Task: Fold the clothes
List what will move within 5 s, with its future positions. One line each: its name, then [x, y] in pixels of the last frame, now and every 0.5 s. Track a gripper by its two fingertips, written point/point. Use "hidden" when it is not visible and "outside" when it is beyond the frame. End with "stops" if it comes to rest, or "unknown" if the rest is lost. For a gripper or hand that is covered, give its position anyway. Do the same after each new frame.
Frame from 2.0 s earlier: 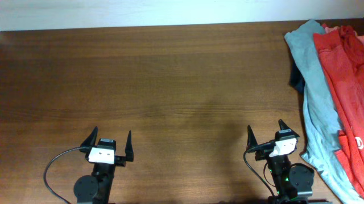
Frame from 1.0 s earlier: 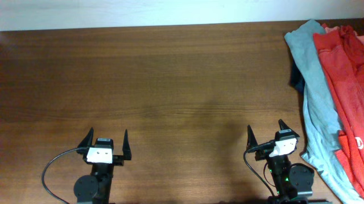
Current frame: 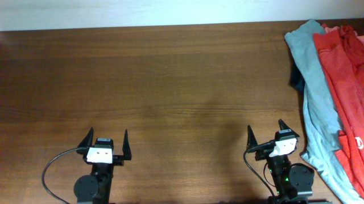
robot's left gripper: [93, 128]/[125, 130] [93, 128]/[125, 130] [93, 129]/[125, 130] [83, 122]/[118, 124] [90, 112]/[123, 115] stops
robot's right gripper: [249, 126]/[278, 120] [249, 126]/[278, 120] [249, 128]/[279, 123] [257, 117]/[289, 114] [285, 85]/[320, 89] [360, 86]/outside [363, 106]/outside outside outside outside outside

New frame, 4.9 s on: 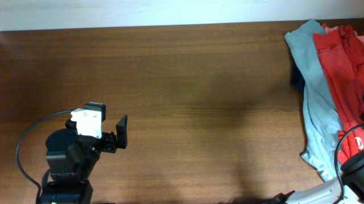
red soccer T-shirt: [347, 93] [347, 93] [348, 92] [340, 87] [285, 95] [217, 99] stops
robot's left gripper: [92, 112]/[125, 116] [92, 112]/[124, 116] [91, 112]/[124, 116] [91, 111]/[124, 116] [91, 111]/[124, 116] [92, 111]/[125, 116] [110, 100]/[139, 108] [140, 111]/[161, 111] [146, 109]/[148, 109] [142, 109]/[156, 108] [144, 105]/[144, 105]
robot's right gripper: outside outside outside [318, 89]/[318, 89] [228, 87]/[229, 87] [167, 100]/[189, 87] [254, 83]/[287, 82] [264, 87]/[296, 89] stops

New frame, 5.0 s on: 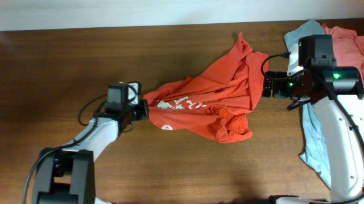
red soccer T-shirt: [216, 99] [186, 92] [184, 92] [184, 92] [184, 92] [170, 94] stops
robot's left gripper: [144, 105]/[144, 105] [90, 83]/[113, 75] [145, 112]/[170, 109] [164, 119]/[182, 117] [156, 126]/[156, 126] [85, 122]/[85, 122] [88, 121]/[88, 121] [88, 121]/[89, 121] [88, 121]/[89, 121] [88, 121]/[89, 120] [86, 117]/[86, 117]
robot's right gripper: [264, 87]/[295, 90] [264, 87]/[295, 90] [263, 87]/[295, 90] [263, 87]/[295, 90] [263, 87]/[295, 90] [257, 89]/[287, 92] [236, 85]/[257, 85] [229, 93]/[246, 94] [228, 92]/[243, 93] [235, 93]/[235, 93] [246, 81]/[246, 81]

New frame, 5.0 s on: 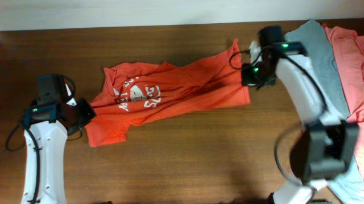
red soccer T-shirt: [169, 92] [173, 111] [176, 130] [168, 114] [157, 65] [161, 45] [170, 70] [177, 91] [177, 92] stops
robot's left gripper: [86, 117]/[86, 117] [70, 106]/[70, 106] [32, 103]/[32, 103] [38, 51]/[38, 51] outside [85, 72]/[85, 72] [111, 134]/[111, 134] [101, 139]/[101, 139] [97, 145]/[97, 145] [92, 149]/[101, 144] [101, 111]/[115, 108]
robot's right gripper: [246, 81]/[246, 81] [280, 75]/[280, 75] [347, 88]/[347, 88] [285, 44]/[285, 44] outside [277, 69]/[277, 69] [269, 117]/[270, 117] [273, 123]/[273, 123] [274, 123]/[274, 123] [270, 127]/[281, 126] [268, 124]/[280, 124]

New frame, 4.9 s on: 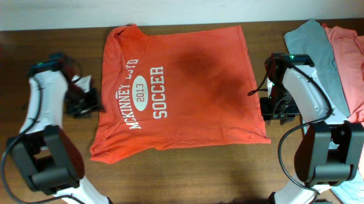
robot's left gripper: [93, 117]/[106, 112] [109, 113]/[124, 112] [109, 119]/[123, 119] [110, 124]/[123, 124] [113, 127]/[121, 127] [116, 127]/[119, 127] [116, 127]/[119, 127] [117, 127]/[117, 127] [109, 129]/[109, 129] [89, 132]/[89, 132] [75, 133]/[77, 132]
robot's right gripper: [268, 124]/[280, 124] [268, 124]/[280, 124] [268, 124]/[280, 124] [268, 124]/[280, 124] [268, 124]/[280, 124] [260, 117]/[262, 117] [248, 121]/[248, 121] [246, 129]/[246, 129] stops

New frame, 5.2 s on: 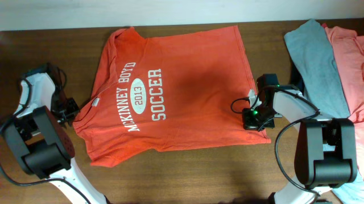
robot's left gripper: [68, 128]/[71, 127] [82, 96]/[84, 95] [124, 77]/[124, 77] [119, 82]/[120, 82] [96, 83]/[98, 83] [76, 88]/[79, 87] [80, 95]/[83, 94] [91, 89]/[97, 87] [92, 88]/[100, 86] [97, 78]/[106, 76] [103, 83]/[111, 81]

